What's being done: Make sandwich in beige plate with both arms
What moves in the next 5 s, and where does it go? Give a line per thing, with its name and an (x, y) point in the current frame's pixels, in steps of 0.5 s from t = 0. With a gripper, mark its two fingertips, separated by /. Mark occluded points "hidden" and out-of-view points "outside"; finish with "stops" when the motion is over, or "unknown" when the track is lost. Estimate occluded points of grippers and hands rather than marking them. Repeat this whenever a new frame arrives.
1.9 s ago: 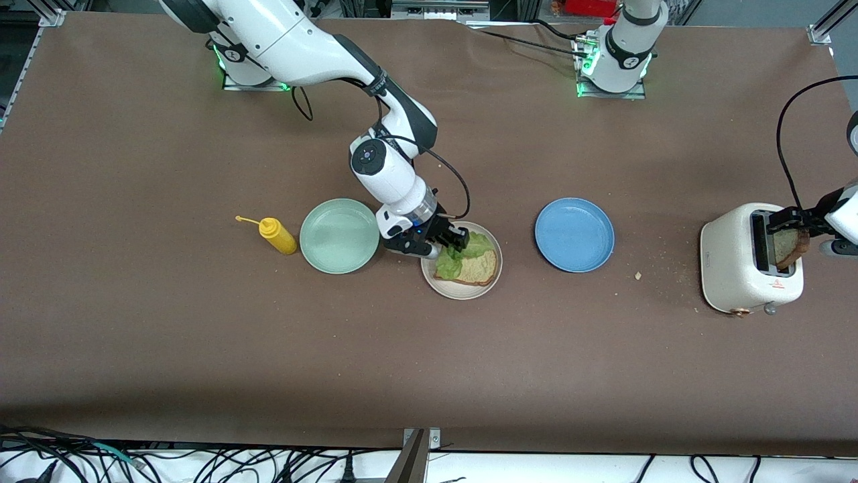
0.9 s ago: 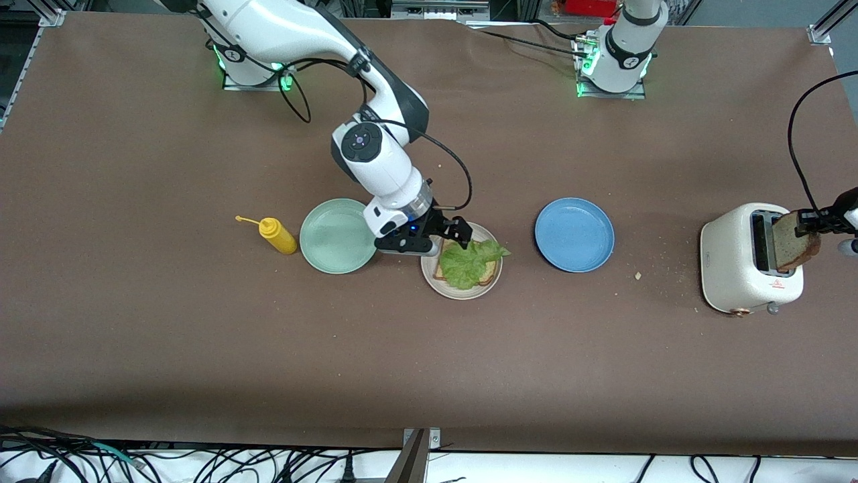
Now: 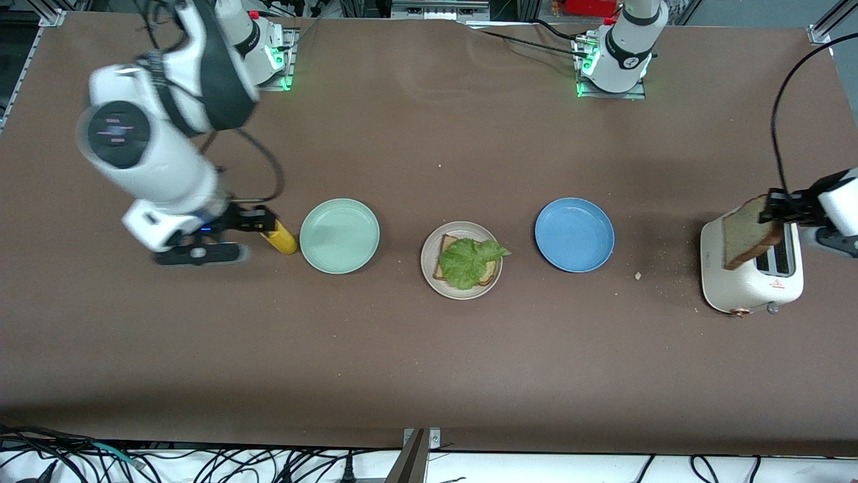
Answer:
bread slice: (751, 233) (626, 230) (549, 220) (510, 225) (483, 233) (465, 240) (461, 241) (461, 244) (463, 246) stops
robot's left gripper: (755, 217)/(759, 219) (634, 220)/(636, 222) (562, 213)/(564, 214) (520, 218)/(522, 220) (493, 228)/(496, 229) (470, 231)/(472, 232) (470, 234)/(473, 235) (469, 242)/(475, 243) (464, 244)/(487, 250) (478, 255)/(503, 260) (519, 279)/(543, 281)
robot's right gripper: (210, 236)/(259, 234) (94, 217)/(146, 220) (49, 175)/(101, 176) (40, 169)/(92, 170) (42, 173)/(93, 179) (67, 183)/(118, 187) (71, 187)/(121, 191) (55, 191)/(107, 196) (58, 181)/(110, 187) (63, 175)/(113, 183) (69, 178)/(118, 186)

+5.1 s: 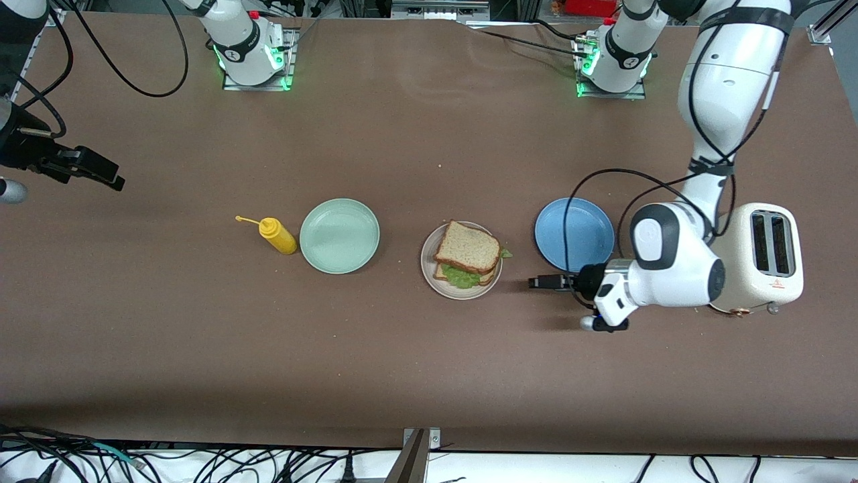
robot's left gripper: (528, 282)/(553, 284) (593, 288)/(625, 293) (636, 275)/(674, 282) (690, 247)/(734, 253) (724, 194)/(775, 199) (752, 154)/(808, 156) (754, 142)/(813, 141) (755, 151)/(814, 150) (741, 159)/(799, 159) stops
robot's right gripper: (70, 179)/(119, 186) (77, 178)/(125, 184) (79, 181)/(127, 187) (81, 182)/(128, 188) stops

